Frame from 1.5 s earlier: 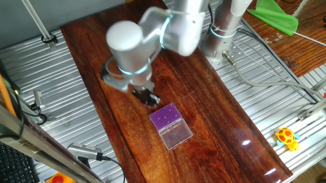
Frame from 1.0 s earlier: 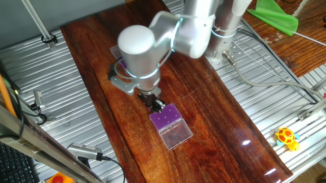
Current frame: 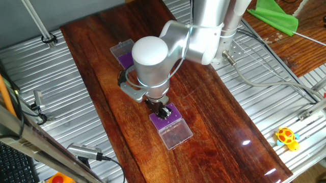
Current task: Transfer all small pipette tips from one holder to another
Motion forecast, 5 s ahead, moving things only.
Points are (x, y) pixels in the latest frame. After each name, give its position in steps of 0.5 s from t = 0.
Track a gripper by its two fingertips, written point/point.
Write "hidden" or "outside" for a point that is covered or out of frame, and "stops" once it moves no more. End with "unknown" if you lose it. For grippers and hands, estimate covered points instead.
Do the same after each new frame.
small clear pipette tip: (158, 120) (158, 120) (158, 120) (158, 120) (158, 120) (158, 118) (158, 113) (154, 99) (150, 83) stops
gripper: (162, 118)/(158, 115) (160, 117)/(159, 117) (161, 118)/(159, 117) (161, 119)/(158, 116) (160, 118)/(160, 117) (160, 117)/(160, 116) (161, 112)/(160, 112) (156, 100)/(156, 100) (150, 80)/(150, 80) stops

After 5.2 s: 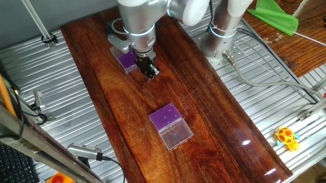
small clear pipette tip: (149, 81) (143, 68) (138, 55) (135, 51) (133, 50) (131, 49) (128, 49) (130, 49) stops
gripper: (150, 79)/(149, 78) (146, 68)/(146, 67) (138, 54)/(137, 54) (135, 49)/(134, 49) (133, 49)/(132, 49) (133, 49)/(132, 49) (130, 49)/(130, 49) (131, 49)/(130, 49) (132, 50)/(132, 50) stops

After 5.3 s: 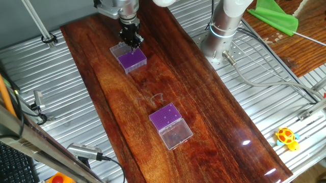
gripper: (133, 50)/(133, 50) (134, 51)/(133, 51) (134, 53)/(133, 52) (135, 53)/(132, 52) (134, 55)/(131, 54) (138, 66)/(134, 64) (143, 75)/(139, 72) (141, 73)/(141, 73) (142, 75)/(142, 75) (151, 94)/(151, 94) (154, 99)/(154, 99)

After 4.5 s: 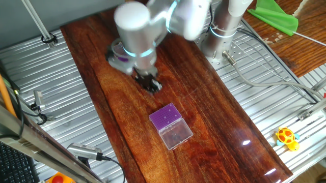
gripper: (149, 90)/(149, 90) (154, 99)/(154, 99) (158, 103)/(157, 103) (169, 114)/(165, 112) (168, 116)/(165, 113) (167, 116)/(163, 114) (165, 116)/(165, 115) (167, 118)/(164, 116) stops

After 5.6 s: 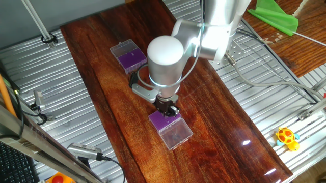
small clear pipette tip: (164, 117) (163, 111) (159, 98) (156, 91) (156, 91) (155, 85) (148, 73) (142, 64) (139, 60) (136, 55) (134, 53)
gripper: (166, 115)/(165, 115) (166, 111)/(165, 111) (159, 97)/(158, 96) (157, 88)/(156, 88) (157, 88)/(156, 88) (155, 85)/(154, 84) (147, 70)/(147, 69) (142, 60)/(141, 60) (141, 60)/(141, 60) (135, 53)/(135, 53) (134, 52)/(133, 52)

